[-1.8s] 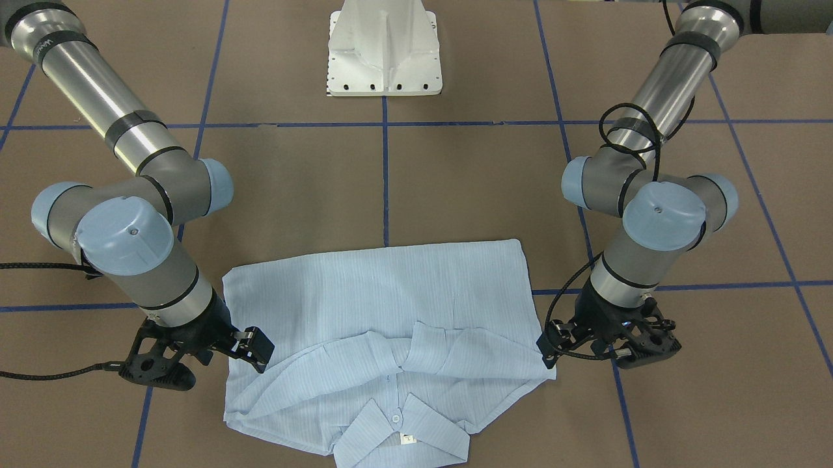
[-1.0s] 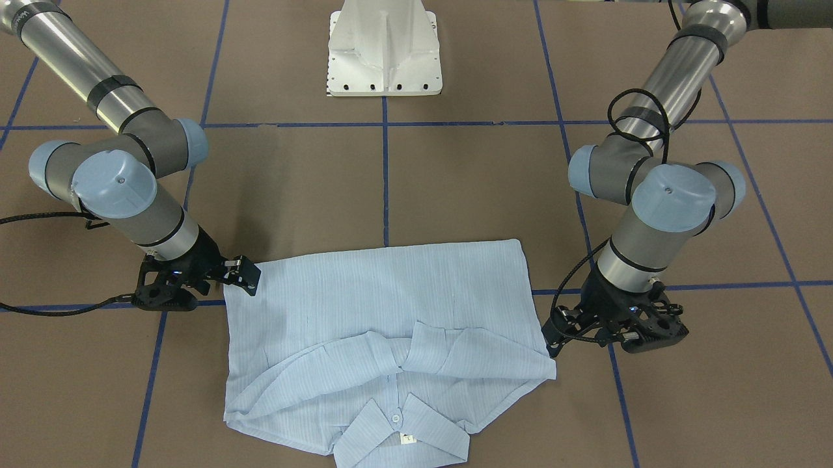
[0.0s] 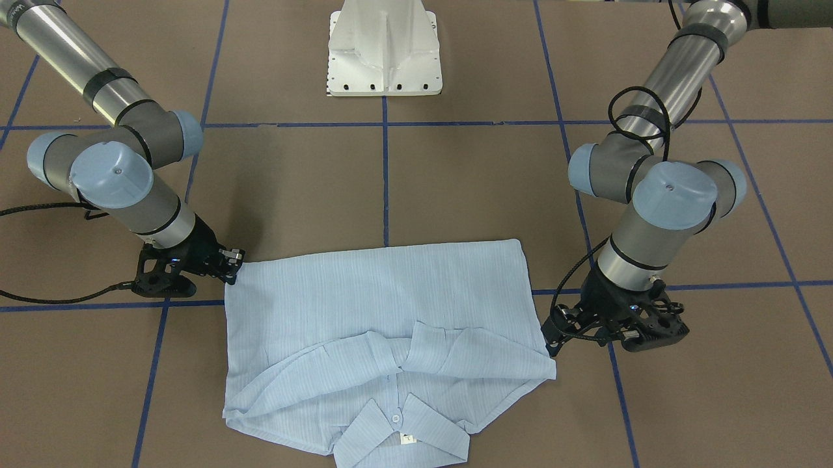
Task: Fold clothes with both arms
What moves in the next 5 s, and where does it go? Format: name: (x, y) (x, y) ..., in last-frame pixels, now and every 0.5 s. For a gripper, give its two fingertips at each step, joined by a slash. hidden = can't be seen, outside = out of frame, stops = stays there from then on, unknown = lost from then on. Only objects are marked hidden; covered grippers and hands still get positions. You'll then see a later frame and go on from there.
light blue collared shirt: (384, 344) (344, 301) (305, 258) (280, 227) (275, 211) (270, 196) stops
robot's left gripper: (595, 343)/(550, 352) (595, 342)/(550, 350) (594, 324)/(548, 332) (587, 318)/(542, 327) (579, 313)/(533, 321) (535, 289)/(490, 293) (469, 248)/(428, 254) (443, 231)/(404, 239) (434, 218)/(395, 226) (426, 206)/(389, 212) (414, 208)/(401, 210)
robot's right gripper: (234, 282)/(231, 282) (206, 242)/(205, 242) (189, 150)/(189, 150) (216, 76)/(216, 76) (225, 52)/(222, 53) (252, 68)/(219, 84) (222, 97)/(180, 114) (201, 107)/(158, 123) (198, 109)/(154, 126) stops

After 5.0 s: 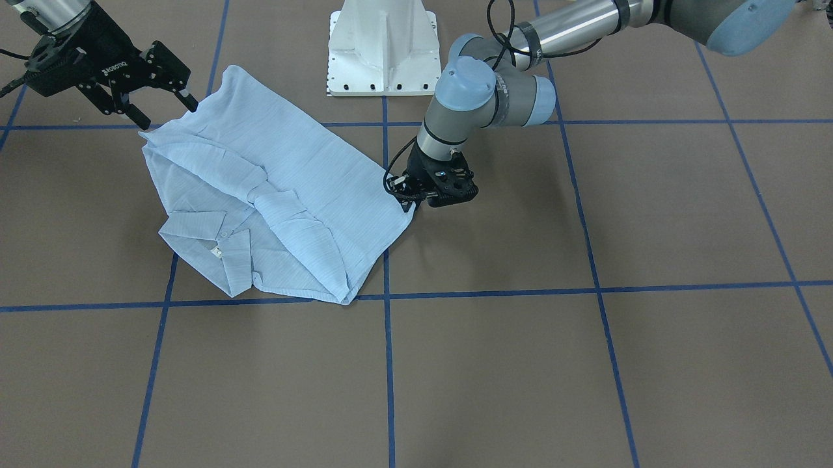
light blue collared shirt: (269, 194) (292, 204) (324, 227) (373, 274) (384, 298) stops
robot's left gripper: (415, 208)/(400, 210) (413, 203)/(413, 203) (463, 262)/(463, 263) (495, 367)/(494, 368) (490, 411)/(489, 412) (510, 408)/(478, 422) (535, 397)/(488, 414) (573, 315)/(528, 322) (580, 258)/(535, 260) (579, 244)/(535, 245) (575, 242)/(531, 243)
robot's right gripper: (195, 111)/(151, 127) (191, 112)/(146, 129) (182, 117)/(137, 133) (181, 120)/(136, 135) (184, 131)/(139, 145) (187, 134)/(142, 148) (207, 144)/(161, 159) (271, 157)/(222, 168) (352, 168)/(303, 178) (376, 183)/(333, 194) (380, 184)/(340, 197)

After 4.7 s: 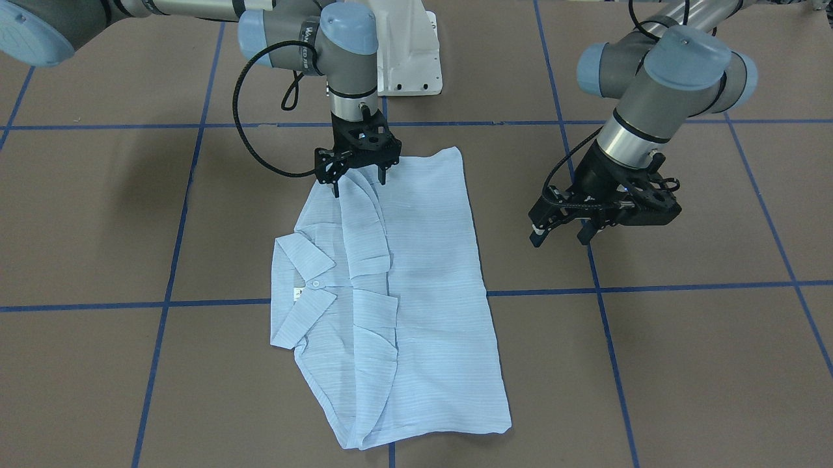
robot's left gripper: (577, 243)/(533, 244) (571, 242)/(528, 243) (564, 242)/(521, 243) (555, 240)/(511, 240) (534, 234)/(490, 233) (528, 232)/(484, 232) (529, 236)/(486, 236) (530, 237)/(487, 237) (530, 237)/(487, 237) (528, 236)/(485, 236) (519, 231)/(476, 230)
robot's right gripper: (380, 184)/(339, 196) (378, 185)/(338, 198) (370, 189)/(331, 201) (351, 197)/(311, 209) (297, 201)/(253, 211) (271, 208)/(222, 219) (320, 242)/(272, 255) (352, 274)/(306, 289) (353, 270)/(309, 285) (334, 277)/(290, 293) (284, 299)/(236, 318)

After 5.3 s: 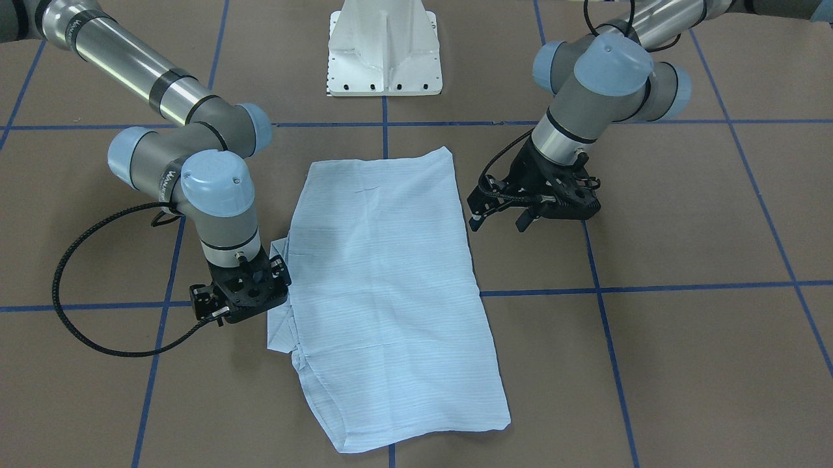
robot's left gripper: (515, 230)/(472, 228) (496, 213)/(454, 213) (456, 165)/(417, 170) (456, 154)/(422, 161) (454, 157)/(425, 164) (448, 161)/(431, 165) (437, 160)/(437, 160) (436, 146)/(436, 146) stops
robot's right gripper: (268, 303)/(218, 323) (277, 279)/(227, 300) (274, 236)/(224, 253) (286, 205)/(237, 218) (290, 200)/(243, 213) (291, 200)/(243, 213) (295, 197)/(248, 209) (324, 180)/(279, 183) (342, 167)/(303, 158) (340, 164)/(305, 148) (346, 170)/(312, 154)

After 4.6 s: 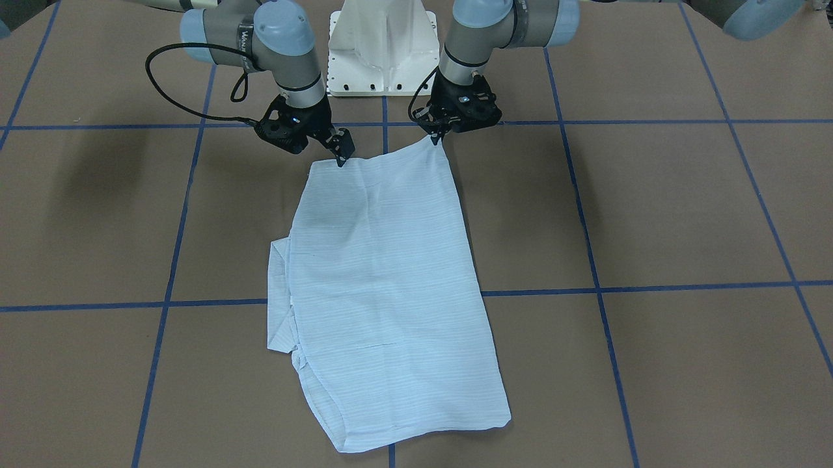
light blue collared shirt: (387, 300) (387, 300) (387, 300) (387, 300) (387, 300) (387, 300) (387, 299) (383, 266) (380, 232) (379, 202) (379, 203)
robot's left gripper: (435, 143)/(434, 143) (434, 143)/(433, 143) (433, 143)/(433, 143) (433, 143)/(433, 143) (433, 143)/(433, 143) (434, 144)/(433, 144) (434, 145)/(433, 145) (426, 134)/(425, 134) (419, 90)/(418, 90) (427, 55)/(427, 55) (434, 78)/(433, 78)
robot's right gripper: (340, 164)/(305, 148) (346, 171)/(312, 155) (345, 175)/(311, 159) (345, 175)/(313, 159) (341, 173)/(322, 164) (341, 170)/(333, 166) (340, 168)/(339, 167) (341, 151)/(340, 150) (345, 95)/(344, 95) (346, 59)/(346, 59) (352, 92)/(351, 91)

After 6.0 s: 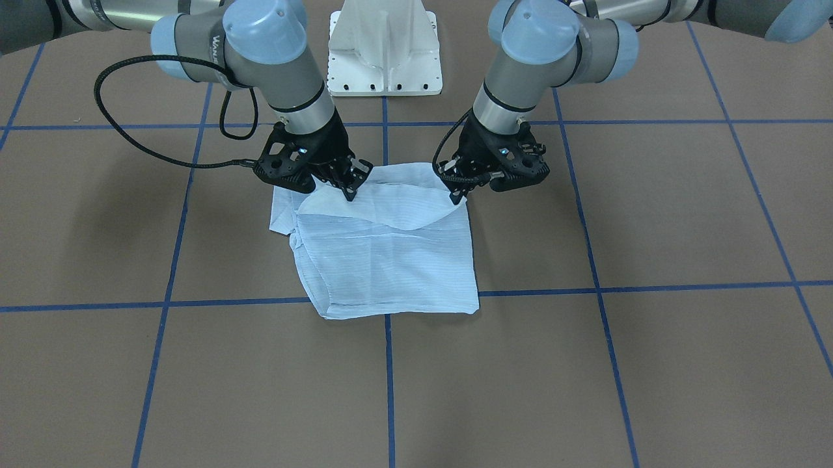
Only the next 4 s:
robot's left gripper: (455, 201)/(454, 201) (460, 238)/(460, 238) (455, 258)/(455, 258) (465, 262)/(454, 266) (514, 271)/(472, 283) (596, 276)/(550, 281) (762, 289)/(703, 288) outside/(821, 250) outside
robot's right gripper: (351, 196)/(350, 196) (358, 244)/(357, 244) (356, 255)/(355, 254) (361, 261)/(340, 254) (372, 261)/(328, 250) (326, 277)/(274, 276) (170, 300)/(107, 307) outside outside

